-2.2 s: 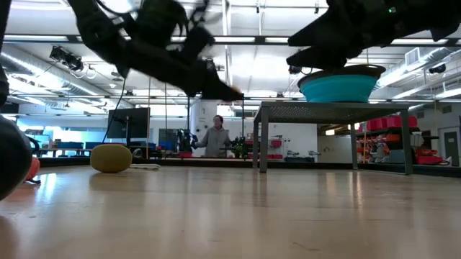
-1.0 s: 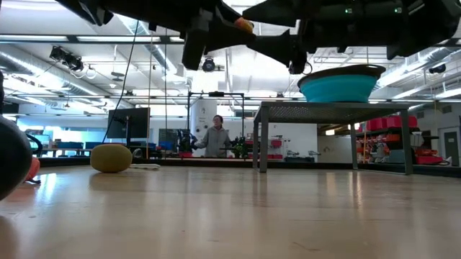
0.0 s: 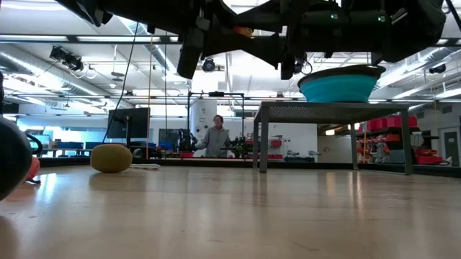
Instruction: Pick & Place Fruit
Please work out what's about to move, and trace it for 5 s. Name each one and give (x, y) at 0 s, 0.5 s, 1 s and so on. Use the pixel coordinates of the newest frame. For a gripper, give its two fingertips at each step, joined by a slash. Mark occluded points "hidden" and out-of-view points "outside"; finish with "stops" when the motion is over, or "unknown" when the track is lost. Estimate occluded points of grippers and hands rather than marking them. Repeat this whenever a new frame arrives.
small orange-red fruit: (243, 32) (243, 33) (243, 34) (258, 39) (308, 40) hidden hidden hidden hidden hidden hidden
robot's left gripper: (254, 29)/(254, 42) (253, 32)/(253, 45) (253, 26)/(253, 45) (237, 18)/(246, 38) (251, 71)/(255, 75) (249, 84)/(251, 86) (246, 82)/(248, 83) (230, 83)/(233, 77) (220, 75)/(223, 68) (213, 74)/(215, 64) (204, 78)/(208, 65)
robot's right gripper: (232, 23)/(235, 45) (230, 32)/(232, 46) (230, 34)/(232, 45) (242, 42)/(246, 50) (300, 40)/(305, 42) (331, 59)/(337, 59) (330, 58)/(342, 57) (352, 7)/(330, 33) outside/(338, 30) outside/(438, 44) outside

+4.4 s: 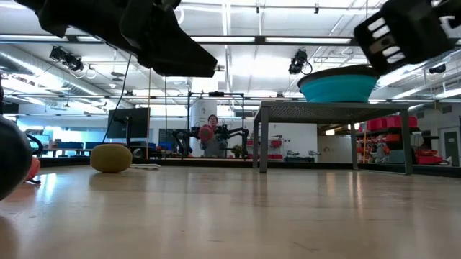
small red apple with stem: hidden hidden hidden hidden hidden hidden hidden (411, 87) (353, 41) (344, 44) (342, 55)
robot's left gripper: (214, 74)/(216, 65) (204, 78)/(209, 65) (202, 81)/(208, 69) (200, 85)/(206, 75) (199, 86)/(205, 76) (199, 87)/(205, 76) (199, 87)/(205, 76) (199, 88)/(204, 77) (196, 89)/(198, 72) stops
robot's right gripper: outside/(426, 32) outside outside outside outside outside outside (395, 59)/(369, 67) (339, 26)/(343, 25) (336, 44)/(342, 40) (330, 62)/(338, 56)

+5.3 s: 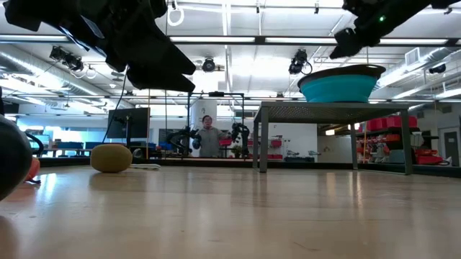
dark avocado: (3, 158) (3, 158) (3, 158) (2, 158) (1, 158) (3, 158) (36, 146) (139, 92) (242, 39) (246, 34) (249, 32)
robot's left gripper: (194, 90)/(195, 73) (156, 49)/(122, 10) (71, 19)/outside (30, 135)/outside (17, 198)/outside (37, 183)/outside (68, 171)/outside (218, 70)/(221, 87) (250, 39)/(253, 63) (254, 33)/(254, 61) (255, 27)/(257, 55)
robot's right gripper: (329, 56)/(340, 51) (333, 30)/(318, 48) (339, 55)/(317, 73) (346, 49)/(322, 69) (343, 51)/(320, 70) (342, 51)/(320, 70) (340, 47)/(318, 66) (304, 31)/(293, 52) (275, 21)/(270, 40) outside/(262, 32) (243, 19)/(243, 50)

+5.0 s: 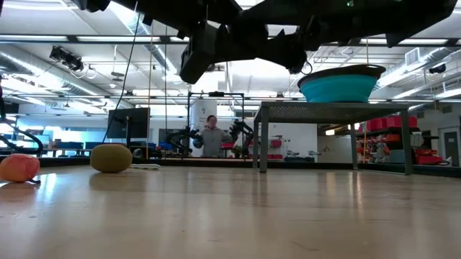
dark avocado: (249, 32) (247, 32) (246, 32) (267, 36) (323, 40) (349, 40) hidden hidden hidden hidden hidden
robot's left gripper: (255, 27)/(257, 55) (255, 26)/(257, 53) (244, 17)/(249, 44) (211, 22)/(230, 42) (235, 74)/(243, 68) (241, 71)/(245, 58) (238, 71)/(246, 62) (241, 69)/(251, 58) (197, 70)/(205, 64) (120, 112)/(134, 112) (113, 123)/(114, 127)
robot's right gripper: (243, 19)/(243, 50) (241, 20)/(242, 42) (240, 20)/(241, 42) (258, 33)/(266, 45) (322, 40)/(337, 33) (338, 45)/(351, 37) (340, 59)/(352, 55) (337, 60)/(355, 55) (321, 24)/(322, 42) outside/(317, 35) outside/(301, 30)

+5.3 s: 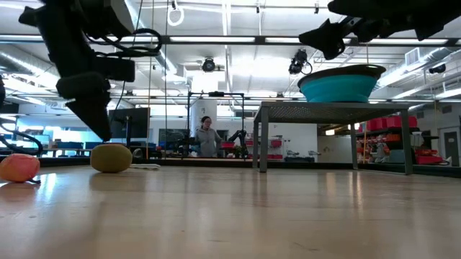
brown kiwi: (111, 158) (111, 158) (111, 158) (148, 119) (185, 79) (225, 60) (250, 48) (257, 41) (256, 39) (259, 44) (268, 57)
robot's left gripper: (109, 137)/(107, 140) (116, 148)/(112, 154) (112, 154)/(110, 162) (116, 157)/(115, 157) (196, 63)/(197, 38) (223, 79)/(229, 51) (251, 61)/(258, 30) (252, 58)/(260, 28) (252, 59)/(260, 27) (245, 54)/(253, 17) (212, 56)/(222, 33)
robot's right gripper: (328, 9)/(299, 39) (331, 0)/(299, 32) (325, 5)/(297, 35) (325, 5)/(297, 35) outside/(287, 20) (275, 20)/(256, 36) (272, 23)/(251, 38) (265, 32)/(251, 43) (262, 33)/(253, 40) (257, 38)/(252, 44) (259, 57)/(266, 58)

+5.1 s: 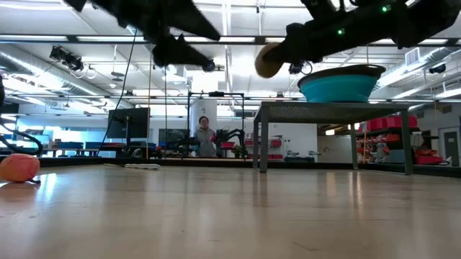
brown kiwi: (270, 60) (313, 50) (322, 70) hidden hidden hidden hidden hidden hidden hidden hidden
small red apple with stem: (19, 168) (19, 168) (19, 168) (19, 168) (19, 168) (19, 168) (19, 168) (19, 168) (19, 158) (20, 145) (147, 64)
robot's left gripper: (212, 63)/(221, 39) (197, 91)/(205, 66) (193, 97)/(198, 72) (192, 99)/(195, 72) (146, 101)/(118, 82) (73, 140)/(23, 130) (58, 154)/(3, 152) (37, 180)/outside (41, 179)/outside (36, 159)/(12, 158) (182, 35)/(179, 42)
robot's right gripper: (264, 57)/(273, 56) (306, 47)/(318, 43) (314, 65)/(326, 65) (309, 52)/(323, 57) (319, 3)/(304, 30) outside/(304, 9) outside/(294, 25) outside/(287, 22) outside/(285, 26) (302, 5)/(282, 33) outside/(260, 34)

